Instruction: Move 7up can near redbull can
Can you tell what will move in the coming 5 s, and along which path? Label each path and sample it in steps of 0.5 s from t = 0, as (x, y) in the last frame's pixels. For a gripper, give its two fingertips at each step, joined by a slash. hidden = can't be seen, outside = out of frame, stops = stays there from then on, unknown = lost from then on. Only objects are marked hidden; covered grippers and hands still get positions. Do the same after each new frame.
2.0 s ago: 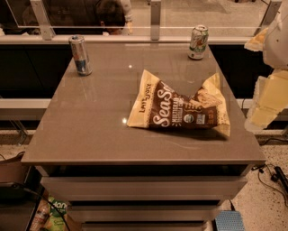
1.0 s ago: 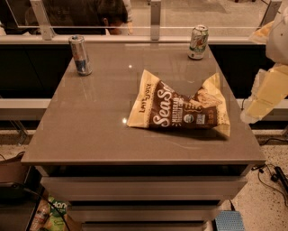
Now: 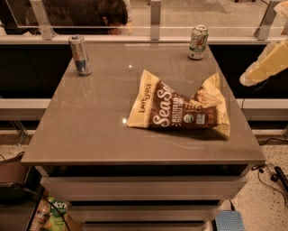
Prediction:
robot gripper: (243, 81)/(275, 9) (241, 67)/(275, 4) (237, 61)/(270, 7) (234, 56)/(263, 13) (232, 47)/(256, 18) (228, 39)/(247, 22) (220, 34)/(234, 24) (212, 35)/(225, 26) (206, 35)/(217, 27) (201, 35)/(212, 28) (197, 38)/(207, 30)

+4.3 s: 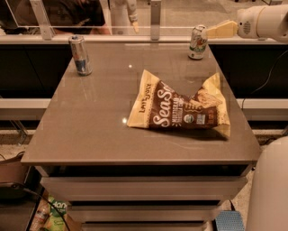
white and green 7up can: (198, 42) (198, 42) (198, 42) (198, 42) (198, 42) (197, 43) (194, 43) (193, 43) (193, 43) (190, 41) (190, 37)
robot gripper: (202, 34)/(213, 27) (198, 37)/(209, 29) (194, 39)/(204, 31) (190, 41)/(200, 32) (187, 41)/(197, 32) (187, 39)/(194, 32) (188, 38)/(192, 35) (187, 38)/(191, 35) (186, 38)/(190, 35) (184, 37)/(188, 33) (184, 32)/(188, 28)

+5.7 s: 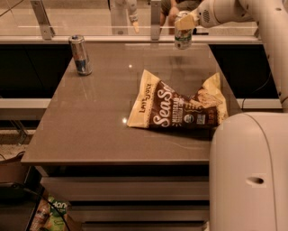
white and green 7up can: (183, 30) (172, 23) (159, 32) (151, 47) (144, 55) (136, 58) (128, 60) (122, 59) (115, 58) (112, 56) (111, 57)
robot gripper: (175, 25)/(180, 20) (164, 18)/(170, 13) (150, 27)/(157, 22) (141, 43)/(149, 37) (135, 51)/(142, 44) (126, 53)/(133, 47) (117, 56)/(125, 48) (111, 56)/(119, 48) (105, 55)/(112, 46) (103, 53)/(109, 45) (103, 53)/(108, 46)

